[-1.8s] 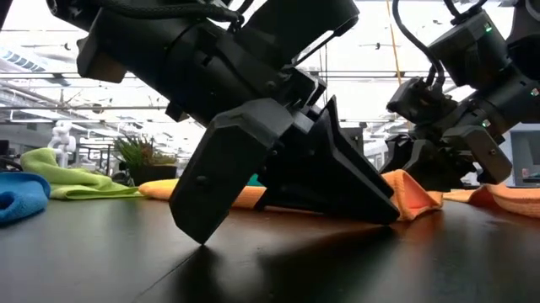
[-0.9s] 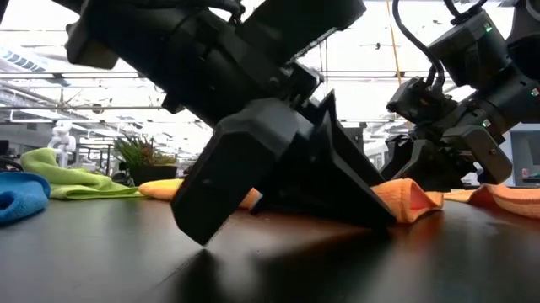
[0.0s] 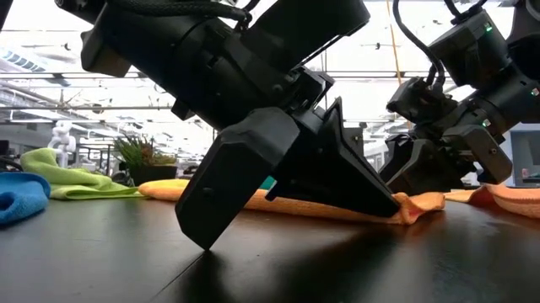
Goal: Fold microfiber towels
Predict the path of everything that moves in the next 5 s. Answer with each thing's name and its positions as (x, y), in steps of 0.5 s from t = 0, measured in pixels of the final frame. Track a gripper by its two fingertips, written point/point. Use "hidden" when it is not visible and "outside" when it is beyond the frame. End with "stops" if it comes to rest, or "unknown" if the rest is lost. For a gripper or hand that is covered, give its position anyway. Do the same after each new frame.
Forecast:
orange microfiber towel: (299, 201) (301, 184) (303, 171) (302, 169) (300, 168) (298, 167) (290, 165) (273, 155) (268, 154) (268, 152) (275, 143)
left gripper: (396, 210)/(393, 200) (347, 154)/(347, 146) (309, 108)/(310, 102) (308, 103)/(309, 97) (307, 98)/(309, 93) (302, 97)/(305, 92) (289, 102)/(292, 97) (269, 104)/(270, 98) (281, 114)/(278, 105) (290, 113)/(285, 104) (286, 93)/(286, 87)
right gripper: (384, 190)/(371, 180) (411, 165)/(380, 155) (433, 149)/(387, 138) (431, 176)/(392, 156) (430, 203)/(397, 173) (416, 213)/(398, 180) (381, 191)/(386, 168) (343, 144)/(347, 135) (330, 138)/(334, 131) (330, 143)/(334, 137) (345, 132)/(349, 126)

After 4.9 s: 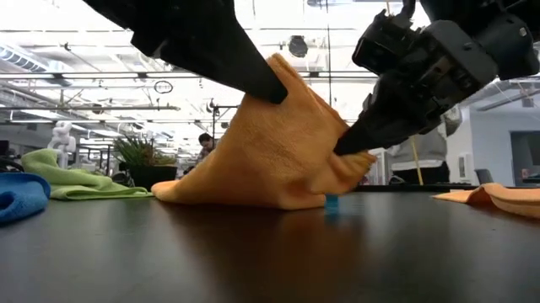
orange microfiber towel: (270, 146) (297, 131) (297, 112) (294, 94) (285, 89) (262, 99) (289, 128) (251, 114) (249, 149) (243, 179) (233, 183)
left gripper: (283, 98)/(283, 91) (300, 76)/(300, 70) outside outside outside outside (187, 33)/(192, 24) outside outside (197, 148)/(199, 144) (198, 162)/(201, 158)
right gripper: (336, 151)/(340, 144) (379, 59)/(384, 53) outside outside outside outside (391, 41)/(391, 31) (350, 0)/(354, 0) (319, 81)/(322, 78) (291, 150)/(293, 145) (283, 150)/(286, 146)

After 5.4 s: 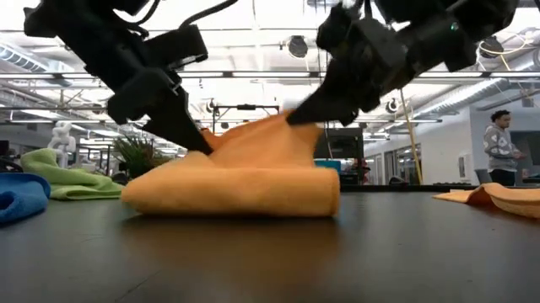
orange microfiber towel: (236, 177) (236, 184) (236, 189) (236, 192) (234, 193) (236, 193) (233, 193) (229, 194) stops
left gripper: (208, 154)/(211, 150) (216, 165)/(218, 162) (210, 157)/(213, 153) (211, 124)/(215, 118) (216, 169)/(220, 165) (225, 162)/(232, 155) (215, 158)/(223, 152) (201, 159)/(208, 154) (181, 188)/(189, 183) (221, 164)/(231, 154) (225, 171)/(235, 161)
right gripper: (288, 121)/(290, 117) (295, 165)/(298, 161) (294, 158)/(295, 153) (292, 130)/(289, 123) (291, 141)/(288, 135) (290, 156)/(287, 150) (289, 149)/(286, 144) (288, 136)/(286, 133) (294, 109)/(292, 104) (297, 106)/(295, 101) (305, 113)/(303, 107)

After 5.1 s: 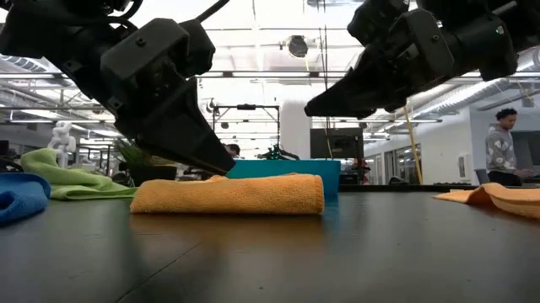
orange microfiber towel: (229, 194) (229, 194) (229, 194) (229, 194) (229, 194) (229, 195) (228, 195) (227, 191) (227, 184) (225, 183) (224, 181)
left gripper: (224, 174)/(234, 164) (235, 162)/(245, 149) (235, 149)/(242, 135) (235, 137)/(240, 121) (233, 131)/(238, 114) (235, 128)/(240, 109) (236, 128)/(240, 113) (240, 126)/(244, 115) (250, 135)/(251, 122) (262, 164)/(257, 147) (269, 180)/(260, 160)
right gripper: (307, 114)/(305, 109) (316, 111)/(313, 104) (327, 103)/(323, 95) (337, 95)/(332, 86) (307, 129)/(303, 121) (305, 194)/(294, 179) (299, 208)/(297, 189) (289, 194)/(294, 177) (280, 171)/(284, 163) (276, 168)/(280, 161) (274, 165)/(277, 158)

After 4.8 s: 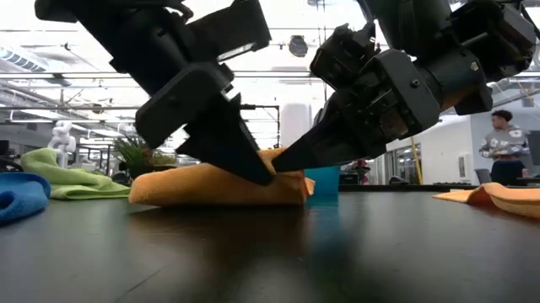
orange microfiber towel: (224, 182) (222, 179) (220, 164) (217, 155) (213, 158) (213, 151) (218, 127) (217, 122) (241, 111) (259, 111) (270, 120)
left gripper: (269, 182)/(260, 162) (268, 178)/(259, 158) (264, 146)/(259, 135) (262, 130)/(258, 122) (254, 135)/(251, 126) (255, 121)/(252, 113) (254, 73)/(252, 65) (244, 64)/(243, 56) (232, 65)/(232, 60) (234, 81)/(233, 77) (246, 103)/(246, 99)
right gripper: (274, 167)/(278, 160) (273, 162)/(277, 155) (294, 171)/(290, 151) (305, 205)/(300, 171) (334, 194)/(314, 167) (301, 196)/(296, 169) (301, 203)/(303, 171) (297, 185)/(305, 176) (306, 125)/(310, 120) (310, 94)/(313, 90) (310, 101)/(313, 98)

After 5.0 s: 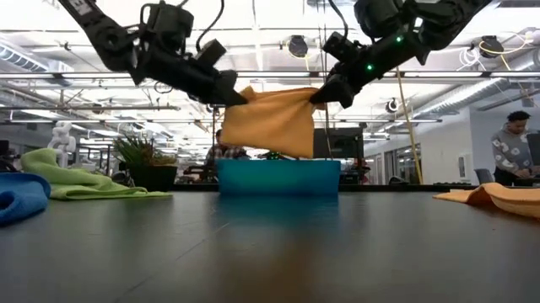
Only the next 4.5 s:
orange microfiber towel: (270, 120) (269, 133) (267, 145) (266, 155) (265, 164) (263, 173) stops
left gripper: (246, 103)/(246, 99) (246, 116)/(245, 113) (246, 129)/(244, 126) (242, 140)/(242, 136) (236, 150)/(238, 144) (230, 159)/(234, 151) (234, 156)/(239, 149) (237, 152)/(235, 146) (236, 144)/(236, 138) (242, 108)/(237, 103)
right gripper: (310, 101)/(313, 98) (309, 113)/(312, 110) (308, 125)/(310, 121) (307, 134)/(308, 130) (306, 140)/(305, 137) (305, 147)/(303, 144) (302, 136)/(300, 133) (301, 138)/(299, 135) stops

